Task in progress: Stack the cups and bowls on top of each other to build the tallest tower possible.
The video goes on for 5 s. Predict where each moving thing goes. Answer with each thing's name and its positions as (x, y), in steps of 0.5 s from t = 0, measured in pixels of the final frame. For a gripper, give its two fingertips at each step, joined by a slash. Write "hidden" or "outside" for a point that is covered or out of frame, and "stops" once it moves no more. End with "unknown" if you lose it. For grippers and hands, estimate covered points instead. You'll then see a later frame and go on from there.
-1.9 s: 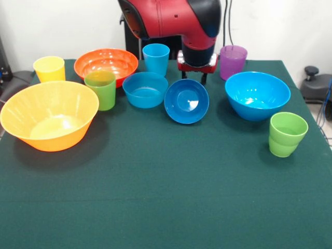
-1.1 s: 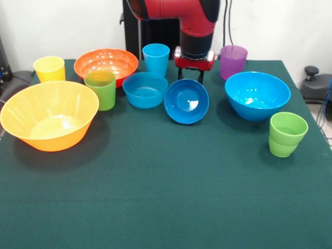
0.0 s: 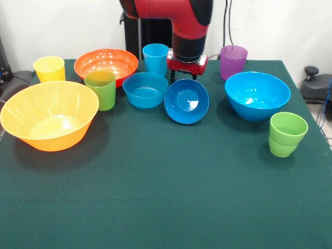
small dark blue bowl: (187, 101) (187, 101) (186, 102) (183, 107) (182, 115) (183, 117) (181, 121) (178, 138) (173, 152) (177, 152) (182, 141)
gripper: (192, 93)/(178, 90) (192, 93)/(178, 90) (193, 97)/(179, 93) (195, 111)/(180, 107) (199, 116)/(184, 112) (201, 110)/(185, 106) (197, 110)/(181, 105) (195, 130)/(178, 125) (190, 138)/(172, 133) (191, 134)/(173, 128) (193, 132)/(173, 127)

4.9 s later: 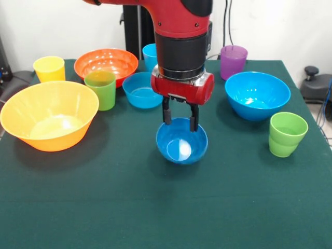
gripper: (192, 131)/(173, 126) (192, 134)/(172, 128) (192, 127)/(171, 121) (194, 119)/(174, 112) (183, 118)/(164, 111) (170, 115)/(152, 107) (166, 108)/(149, 100) (162, 107)/(145, 98) (154, 105)/(137, 96) (153, 103)/(137, 94) (154, 100)/(138, 90)

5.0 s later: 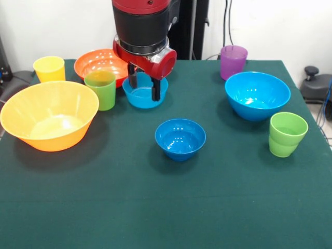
gripper: (154, 100)/(138, 90) (170, 97)/(154, 87) (183, 96)/(168, 87) (181, 92)/(167, 84) (177, 84)/(164, 75) (165, 87)/(152, 78) (159, 91)/(146, 82) (156, 97)/(144, 88) (151, 103)/(140, 94) (153, 103)/(142, 95) (154, 104)/(144, 96)

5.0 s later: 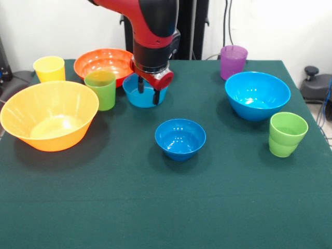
translucent light blue bowl: (145, 90) (145, 89) (145, 89) (146, 89) (146, 89) (143, 86) (143, 85) (145, 85) (148, 86) (149, 92) (148, 96)
gripper: (154, 104)/(144, 96) (156, 106)/(145, 97) (158, 106)/(148, 98) (160, 107)/(149, 99) (160, 107)/(149, 98) (159, 106)/(151, 100) (156, 103)/(156, 103) (159, 101)/(159, 101) (163, 102)/(163, 102) (166, 108)/(166, 108) (164, 113)/(164, 113)

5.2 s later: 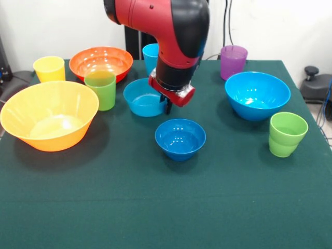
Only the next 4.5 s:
small dark blue bowl: (181, 140) (181, 140) (181, 140) (181, 140) (181, 140) (181, 140) (181, 140) (182, 142) (185, 145) (185, 145)
translucent light blue bowl: (147, 97) (153, 99) (155, 100) (156, 99) (157, 96) (158, 95) (157, 97) (162, 101) (169, 104) (172, 103)
gripper: (166, 114)/(166, 114) (172, 117)/(172, 117) (174, 118)/(174, 118) (175, 115)/(175, 115) (176, 113)/(176, 113) (176, 111)/(176, 111) (174, 113)/(174, 113) (182, 120)/(182, 120) (189, 122)/(189, 122) (192, 121)/(192, 121)

